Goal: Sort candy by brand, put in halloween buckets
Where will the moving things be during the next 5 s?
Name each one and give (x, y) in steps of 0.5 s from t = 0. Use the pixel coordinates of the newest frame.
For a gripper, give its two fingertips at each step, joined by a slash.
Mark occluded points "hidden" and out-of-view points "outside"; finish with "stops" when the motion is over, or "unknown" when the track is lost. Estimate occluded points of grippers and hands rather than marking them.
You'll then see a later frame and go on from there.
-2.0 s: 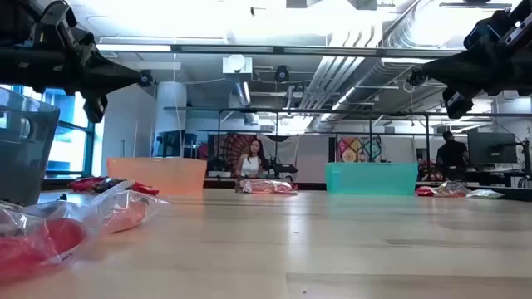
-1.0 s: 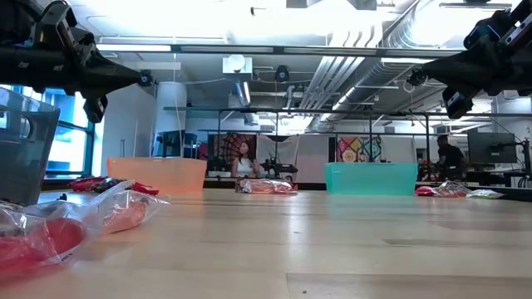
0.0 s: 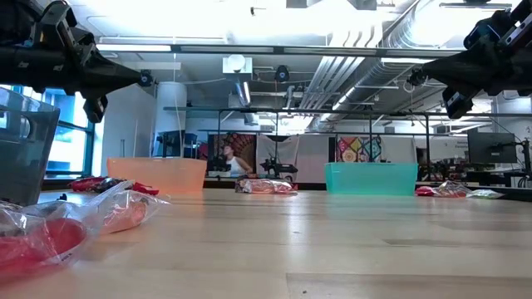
robot's right gripper: (424, 72)/(424, 72) (424, 72)/(424, 72) outside outside outside outside outside outside outside outside outside

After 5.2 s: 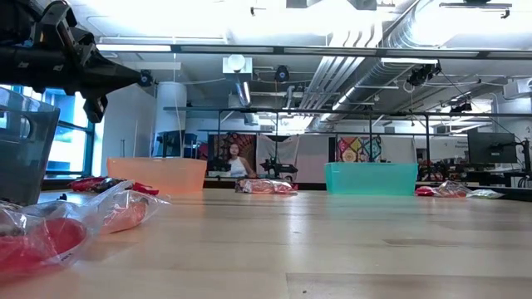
teal plastic bucket: (371, 179) (371, 179) (371, 179) (371, 179) (371, 179) (371, 179) (371, 179) (366, 179) (359, 179) stops
red candy packet: hidden hidden (379, 71) (367, 132) (372, 152) (376, 172) (379, 188) (374, 188) (367, 188) stops
robot's right gripper: outside outside (392, 89)/(392, 89) (383, 142)/(383, 142) (379, 149)/(386, 149) (405, 138)/(420, 136) (415, 162)/(430, 161) (405, 169)/(420, 168) (413, 172)/(428, 172) (414, 175)/(429, 175) (425, 183)/(442, 183)

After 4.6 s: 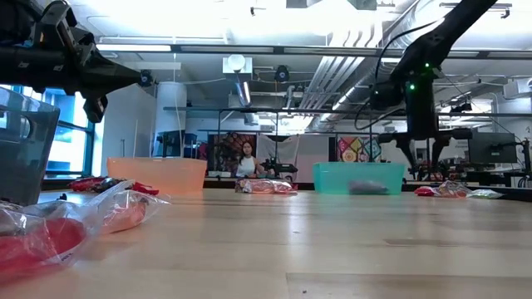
red candy packet: (426, 191) (426, 191) (424, 190) (424, 186) (401, 150) (378, 164) (361, 186) stops
robot's right gripper: (418, 174)/(433, 174) (423, 187)/(439, 189) (420, 194)/(436, 196) (423, 192)/(428, 192) (408, 147)/(411, 148) (360, 153)/(366, 156) (337, 135)/(352, 145) (273, 121)/(286, 132) (267, 166)/(283, 170) (275, 179)/(290, 181) (283, 181)/(291, 180)

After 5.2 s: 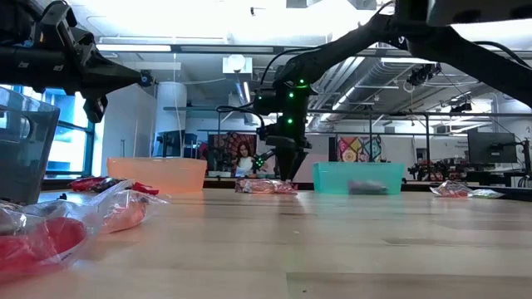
red candy packet: (281, 187) (283, 186) (281, 175) (313, 148) (347, 142) (348, 173) (349, 187) stops
robot's right gripper: (283, 181)/(290, 180) (282, 192)/(288, 191) (286, 187)/(286, 187) (311, 137)/(311, 137) (351, 144)/(352, 145) (354, 147)/(362, 148) (373, 125)/(385, 135) outside outside outside outside

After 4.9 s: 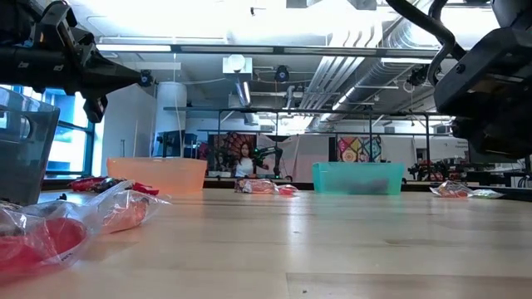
red candy packet: (143, 189) (143, 189) (143, 189) (143, 189) (143, 189) (143, 189) (152, 190) (221, 166) (289, 141) (333, 150) (338, 185)
robot's left gripper: (142, 78)/(142, 78) (142, 78)/(142, 78) (142, 41)/(142, 41) (164, 95)/(167, 81) (143, 179)/(172, 173) (134, 193)/(164, 192) (149, 192)/(155, 191) (215, 104)/(215, 103) (306, 110)/(307, 110) (327, 137)/(331, 135) (287, 125)/(298, 118)
robot's right gripper: outside (527, 116)/outside (403, 89)/(433, 106) (382, 107)/(402, 118) (380, 106)/(394, 116) (375, 104)/(390, 115) (371, 102)/(387, 114) (344, 67)/(359, 85) (338, 20)/(348, 41) stops

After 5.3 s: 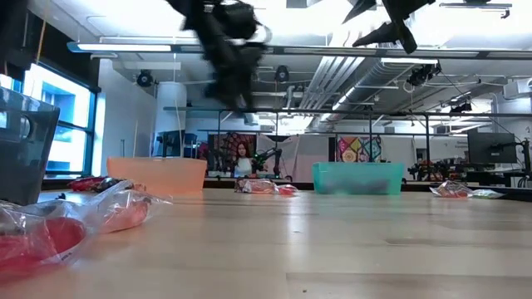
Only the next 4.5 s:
red candy packet: (88, 184) (88, 184) (88, 184) (88, 184) (88, 184) (89, 183) (90, 183) (113, 167) (181, 121) (264, 99)
robot's left gripper: (237, 117)/(247, 112) (93, 140)/(102, 143) (99, 158)/(110, 157) (109, 145)/(119, 142) (83, 154)/(95, 159) (85, 173)/(96, 178) (82, 186)/(91, 191) (81, 175)/(82, 176) (120, 120)/(123, 118) (266, 116)/(269, 112)

